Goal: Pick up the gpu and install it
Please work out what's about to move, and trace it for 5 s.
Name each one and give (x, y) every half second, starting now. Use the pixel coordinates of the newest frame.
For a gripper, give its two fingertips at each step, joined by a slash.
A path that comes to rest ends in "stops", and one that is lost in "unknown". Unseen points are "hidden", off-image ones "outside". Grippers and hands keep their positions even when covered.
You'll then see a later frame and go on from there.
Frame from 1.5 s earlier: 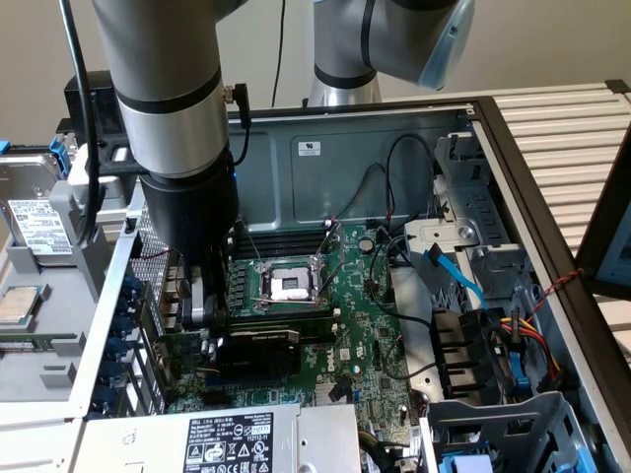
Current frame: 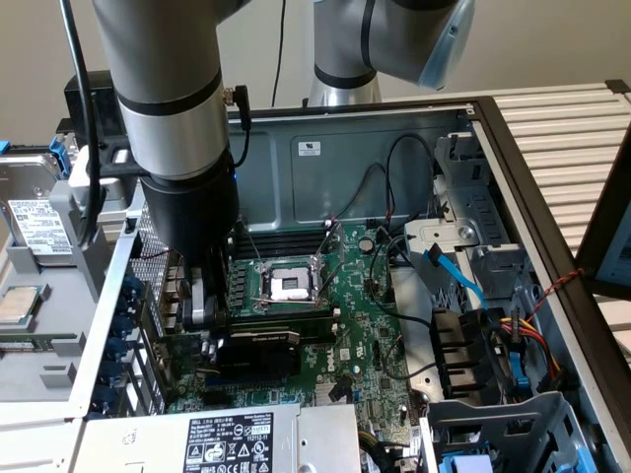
black robot gripper: (220, 339)/(221, 333) (220, 339)/(221, 333) (220, 340)/(221, 334) (220, 340)/(221, 334) (220, 340)/(221, 334) (220, 340)/(221, 334) (220, 339)/(221, 333) (220, 336)/(221, 330) (218, 322)/(219, 316) (217, 307)/(218, 301) (215, 293)/(216, 287)

